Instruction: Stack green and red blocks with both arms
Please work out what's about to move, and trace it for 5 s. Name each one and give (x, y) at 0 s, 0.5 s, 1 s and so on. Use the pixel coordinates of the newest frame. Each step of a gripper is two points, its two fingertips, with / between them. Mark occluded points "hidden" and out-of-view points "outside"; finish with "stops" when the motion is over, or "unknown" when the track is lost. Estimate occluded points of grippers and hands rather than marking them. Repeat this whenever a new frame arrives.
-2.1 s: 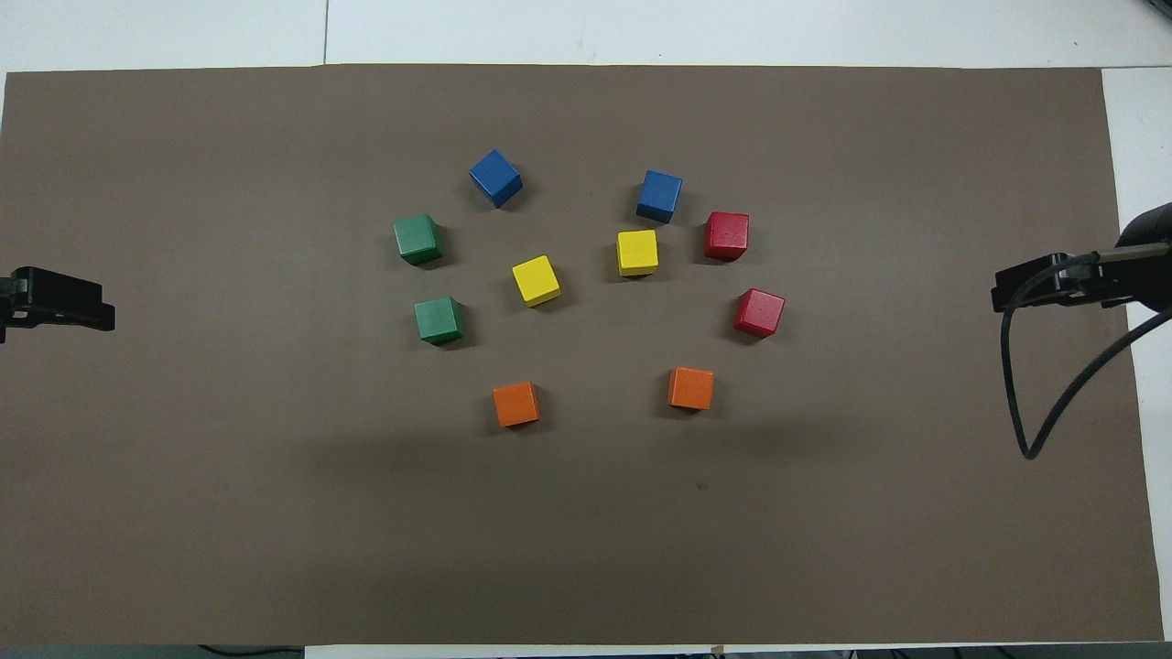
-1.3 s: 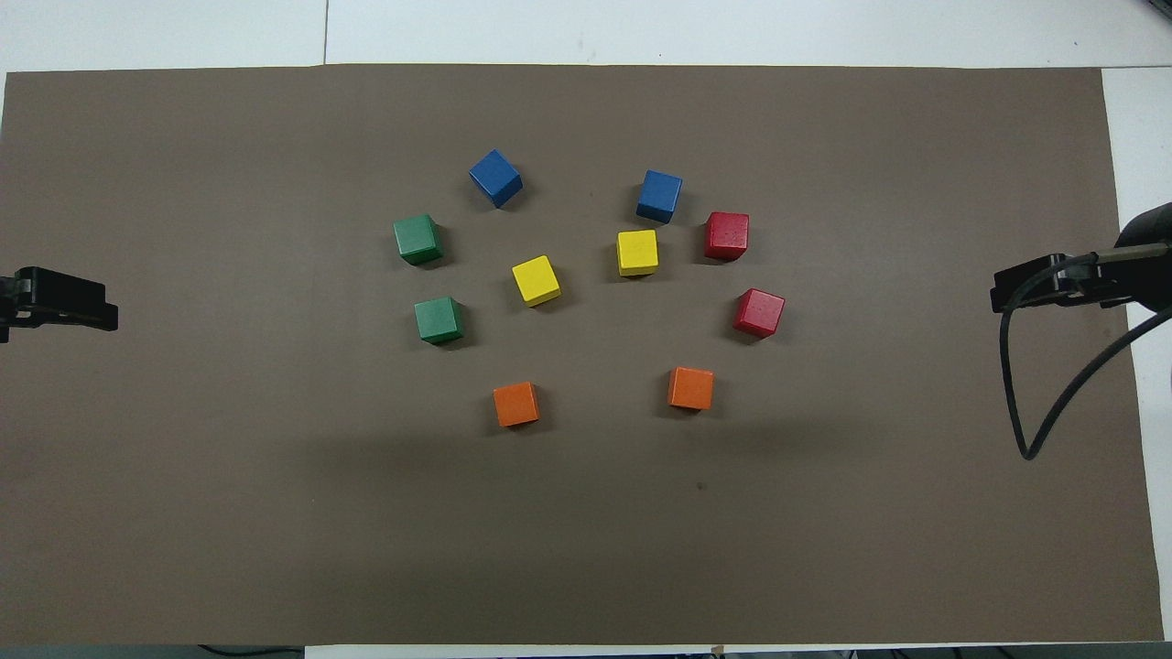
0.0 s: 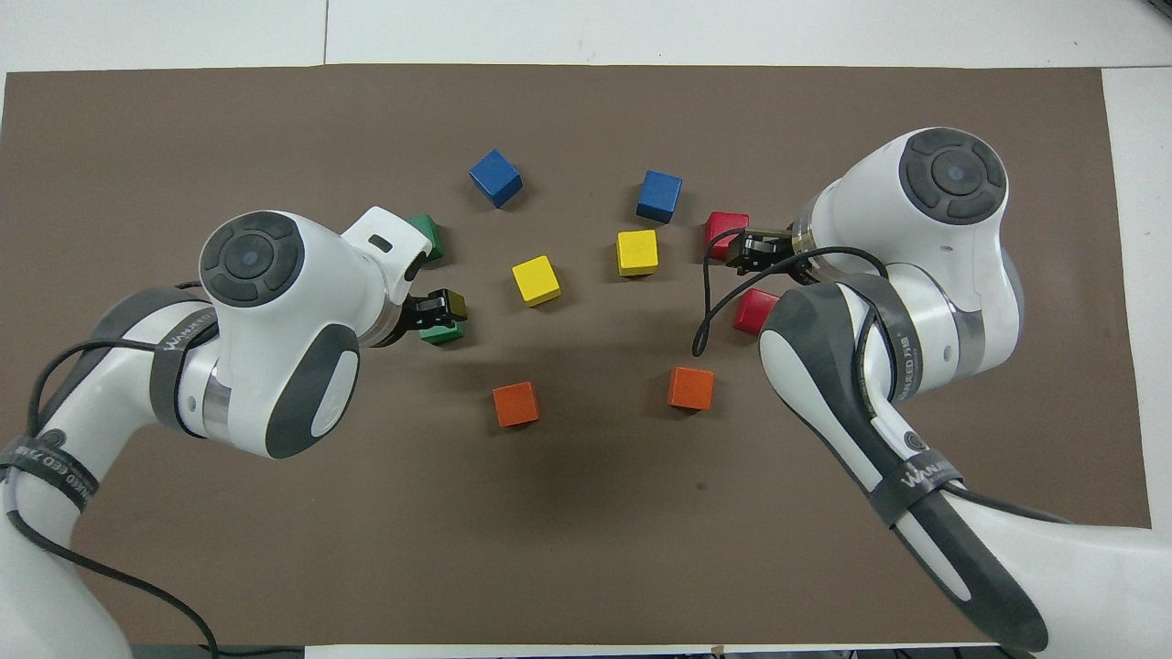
green block: (438, 320) (438, 320) (438, 320) (411, 303) (263, 295) (139, 327) (152, 337) stops
red block: (758, 313) (758, 313) (758, 313) (758, 313) (782, 302) (869, 268) (932, 276) (934, 287) (934, 287) (934, 287) hidden
robot's left gripper: (446, 316)/(377, 330) (469, 317)/(406, 325) (464, 317)/(415, 322) (437, 303)/(399, 308) (279, 286)/(240, 291) (163, 327)/(124, 330) (173, 337)/(136, 338) (173, 338)/(137, 339) (172, 332)/(115, 330) (204, 268)/(133, 270) (397, 219)/(331, 239)
robot's right gripper: (809, 278)/(744, 266) (799, 292)/(738, 280) (801, 307)/(737, 294) (798, 314)/(735, 302) (780, 311)/(744, 307) (903, 249)/(865, 254) (950, 265)/(914, 268) (953, 279)/(917, 282) (951, 279)/(915, 282) (1016, 268)/(946, 273) (873, 235)/(795, 219)

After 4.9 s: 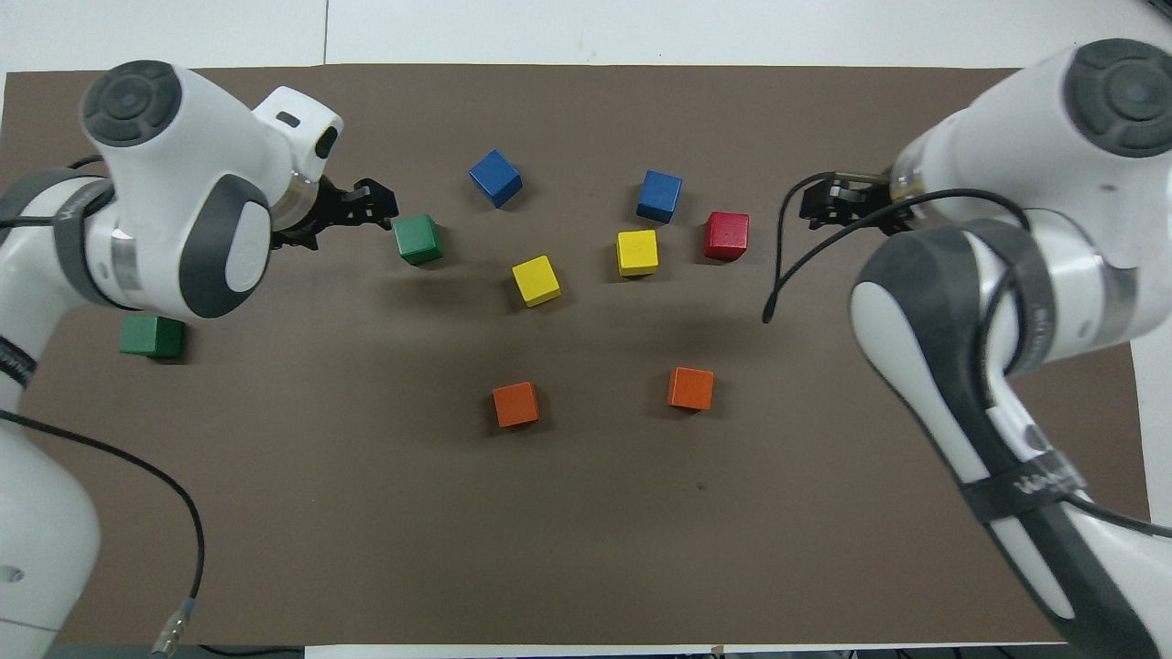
green block: (418, 240) (418, 240) (421, 241) (407, 232) (254, 225) (132, 276) (126, 314) (125, 326) stops
red block: (727, 234) (727, 234) (727, 234) (727, 234) (727, 234) (746, 230) (844, 218) (969, 225) (969, 246) (960, 263) (958, 272)
robot's left gripper: (381, 220)/(314, 239) (439, 221)/(376, 241) (447, 237)/(392, 256) (432, 241)/(398, 252) (282, 232)/(242, 240) (140, 295)/(101, 293) (147, 327)/(109, 322) (145, 339)/(107, 334) (151, 342)/(91, 332) (109, 314)/(39, 302) (63, 257)/outside
robot's right gripper: (895, 236)/(815, 219) (812, 212)/(741, 196) (776, 205)/(712, 190) (769, 225)/(707, 218) (763, 240)/(703, 236) (752, 241)/(716, 241) (890, 217)/(846, 220) (1010, 237)/(966, 241) (996, 255)/(954, 258) (985, 270)/(944, 274) (980, 280)/(940, 283)

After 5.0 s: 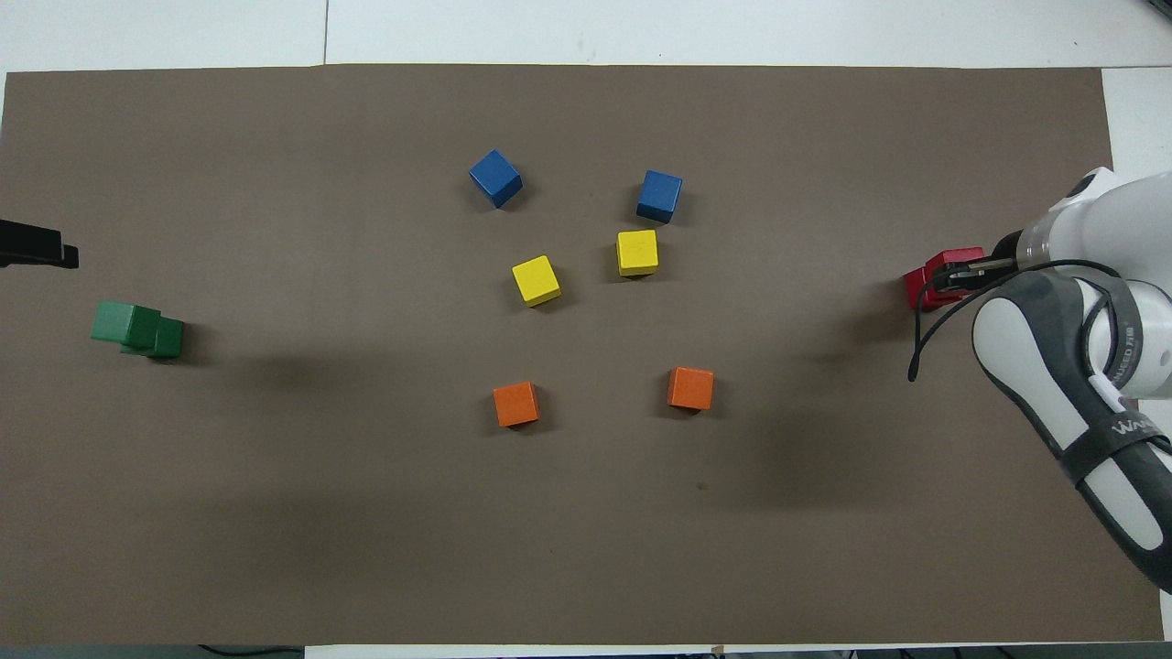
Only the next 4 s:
robot's left gripper: (64, 256)/outside (82, 277)/outside (80, 303)/outside (77, 304)/outside (94, 298)/outside stops
robot's right gripper: (981, 280)/(940, 283) (982, 286)/(942, 289) (980, 285)/(940, 287) (979, 285)/(939, 288) (989, 285)/(932, 289) (997, 285)/(928, 288) (1051, 269)/(963, 273) (1089, 292)/(987, 300) (1096, 280)/(995, 287)

